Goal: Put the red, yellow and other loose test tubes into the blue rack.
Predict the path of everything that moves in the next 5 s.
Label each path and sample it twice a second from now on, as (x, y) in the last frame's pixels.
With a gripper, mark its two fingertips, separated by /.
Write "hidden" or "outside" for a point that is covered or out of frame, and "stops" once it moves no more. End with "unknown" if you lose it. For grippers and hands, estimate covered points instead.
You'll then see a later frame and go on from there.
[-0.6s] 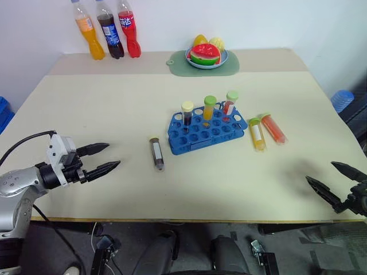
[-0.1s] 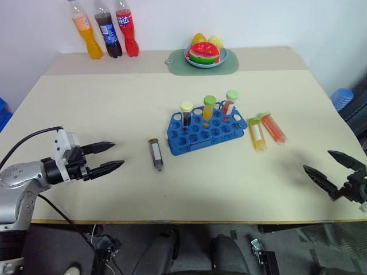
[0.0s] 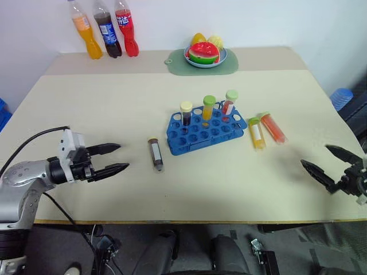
red test tube with green cap: (274, 128) (271, 127) (269, 125) (261, 120) (248, 107) (236, 94) (226, 105) (224, 108) (228, 116) stops
yellow test tube with green cap: (257, 135) (252, 133) (247, 132) (245, 131) (244, 131) (243, 131) (239, 132) hidden (242, 131) (245, 131) (252, 132)
dark test tube with cream cap: (156, 154) (154, 154) (152, 154) (151, 154) (149, 153) (148, 153) (145, 154) (145, 154) (148, 154) stops
left gripper: (121, 146)/(130, 164) (131, 152)/(140, 171) (141, 159)/(150, 179) (146, 160)/(155, 181) (147, 154)/(156, 175) (148, 149)/(157, 168) (149, 152)/(158, 171) (149, 152)/(159, 171) (153, 152)/(163, 171) (155, 155)/(165, 174) (153, 159)/(164, 178)
right gripper: (300, 160)/(325, 145) (279, 145)/(296, 136) (258, 130)/(267, 126) (248, 119)/(254, 117) (238, 104)/(248, 102) (228, 90)/(243, 88) (219, 100)/(231, 98) (216, 105)/(230, 101) (221, 126)/(240, 114) (237, 124)/(243, 123) (243, 130)/(249, 127)

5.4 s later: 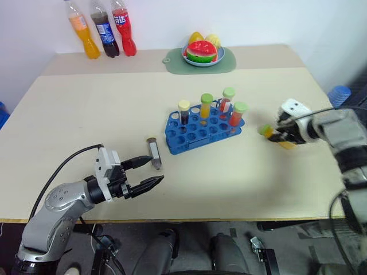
red test tube with green cap: (236, 117) (231, 116) (228, 116) (228, 116) (228, 116) (234, 117) stops
yellow test tube with green cap: (278, 137) (214, 118) (202, 111) (204, 115) (207, 123) (213, 123) stops
dark test tube with cream cap: (154, 152) (149, 153) (147, 154) (147, 154) (148, 154) (153, 152) (151, 152) (150, 147) (165, 111) (193, 118) (185, 125)
left gripper: (154, 158)/(165, 176) (149, 156)/(159, 173) (146, 154)/(157, 171) (144, 152)/(155, 167) (131, 141)/(147, 148) (138, 142)/(141, 145) (155, 139)/(160, 145) (153, 139)/(156, 143) (167, 102)/(171, 107) (194, 108)/(200, 116) (181, 123)/(198, 139)
right gripper: (268, 139)/(273, 130) (204, 116)/(217, 107) (192, 104)/(206, 99) (195, 112)/(209, 105) (203, 146)/(221, 126) (225, 172)/(232, 143) (232, 179)/(238, 150) (233, 180)/(241, 151) (227, 171)/(242, 147) (222, 167)/(241, 145) (222, 167)/(242, 144)

